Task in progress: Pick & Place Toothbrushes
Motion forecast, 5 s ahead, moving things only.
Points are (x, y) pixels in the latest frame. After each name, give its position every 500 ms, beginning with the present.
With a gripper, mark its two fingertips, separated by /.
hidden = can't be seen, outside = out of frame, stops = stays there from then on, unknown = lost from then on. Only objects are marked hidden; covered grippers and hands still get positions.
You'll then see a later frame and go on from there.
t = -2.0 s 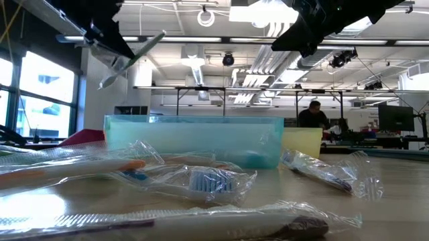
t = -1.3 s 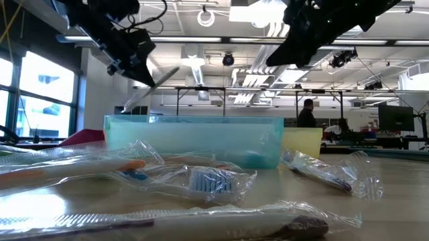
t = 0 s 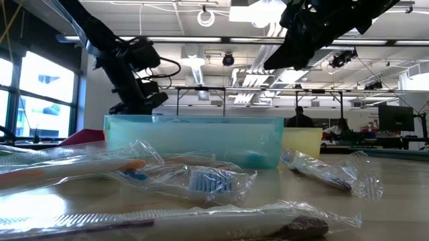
robot's left gripper: (152, 130)/(152, 130) (152, 128)/(156, 128) (152, 128)/(157, 128) (162, 121)/(166, 121) (179, 103)/(183, 103) (177, 74)/(178, 72) (172, 58)/(171, 54) (170, 56)/(168, 50) (152, 27)/(147, 15) (100, 43)/(95, 33) (50, 95)/(40, 88)
robot's right gripper: (265, 66)/(265, 68) (265, 66)/(265, 68) (265, 65)/(265, 67) (284, 33)/(283, 35) (304, 36)/(304, 38) (310, 39)/(310, 41) stops

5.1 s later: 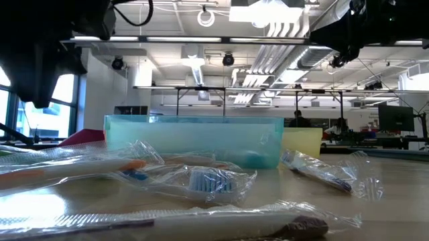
wrapped toothbrush with green bristles: (27, 159) (27, 159) (27, 159) (27, 161) (27, 162) (28, 155) (47, 115) (69, 72) (97, 43) (127, 57) (152, 72)
wrapped blue toothbrush: (137, 176) (137, 176) (137, 176) (137, 176) (136, 176) (137, 175) (127, 180) (119, 184) stops
wrapped white and orange toothbrush: (59, 171) (59, 171) (59, 171) (57, 170) (55, 171) (56, 168) (48, 173) (42, 178) stops
robot's left gripper: (42, 106)/(32, 100) (29, 142)/(17, 140) (22, 149)/(8, 147) (11, 167)/outside outside outside (20, 116)/(17, 114) (69, 81)/(68, 80) (104, 42)/(104, 41) (138, 60)/(138, 60) (156, 69)/(156, 69)

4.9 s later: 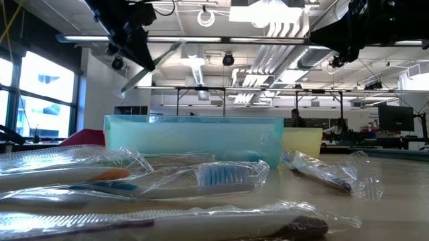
wrapped toothbrush with green bristles: (152, 68) (153, 89) (153, 109) (147, 122) hidden hidden hidden hidden hidden hidden hidden
robot's left gripper: (152, 69)/(153, 69) (156, 82)/(156, 82) (155, 110)/(156, 109) (149, 121)/(150, 121) (147, 121)/(152, 120) (150, 119)/(156, 117) (154, 118)/(155, 118) (146, 103)/(146, 103) (150, 83)/(150, 83) (149, 52)/(149, 52) (136, 65)/(136, 65)

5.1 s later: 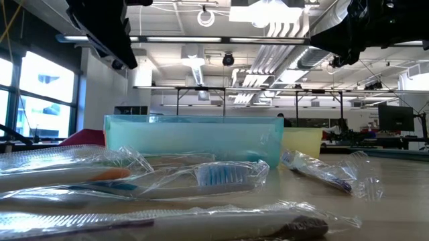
wrapped green toothbrush with pale bristles: (92, 165) (92, 165) (92, 165) (92, 165) (92, 165) (93, 166) (95, 166) (95, 162) (93, 153) (102, 129) (146, 63)
robot's left gripper: (134, 66)/(134, 66) (114, 74)/(114, 74) (107, 94)/(106, 91) (71, 117)/(71, 113) (81, 119)/(77, 113) (80, 158)/(75, 158) (94, 162)/(90, 164) (96, 171)/(91, 174) (88, 174)/(87, 174) (88, 136)/(86, 136) (140, 61)/(139, 59)
robot's right gripper: (311, 40)/(310, 43) (309, 43)/(309, 46) (307, 46)/(306, 49) stops

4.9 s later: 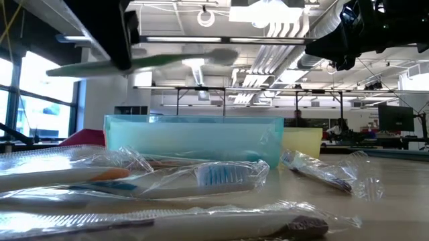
wrapped green toothbrush with pale bristles: (142, 64) (163, 59) (173, 65) (163, 78) (156, 80) hidden hidden hidden hidden hidden hidden
robot's left gripper: (128, 72)/(127, 70) (166, 41)/(166, 40) (164, 70)/(165, 70) (147, 81)/(147, 82) (151, 92)/(152, 92) (157, 114)/(158, 113) (154, 128)/(155, 128) (152, 128)/(157, 127) (160, 115)/(162, 115) (163, 96)/(163, 96) (154, 81)/(154, 81)
robot's right gripper: (306, 48)/(306, 50) (307, 48)/(306, 50) (307, 48)/(306, 50) (307, 49)/(306, 52) (306, 51)/(306, 53) (303, 55)/(302, 58) stops

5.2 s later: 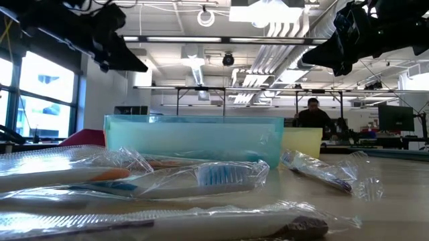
robot's left gripper: (147, 69)/(147, 69) (136, 54)/(136, 54) (109, 58)/(109, 58) (40, 58)/(40, 58) outside outside outside outside outside outside outside
robot's right gripper: (303, 57)/(303, 59) (303, 55)/(302, 57) (301, 48)/(301, 50) (301, 43)/(300, 45) stops

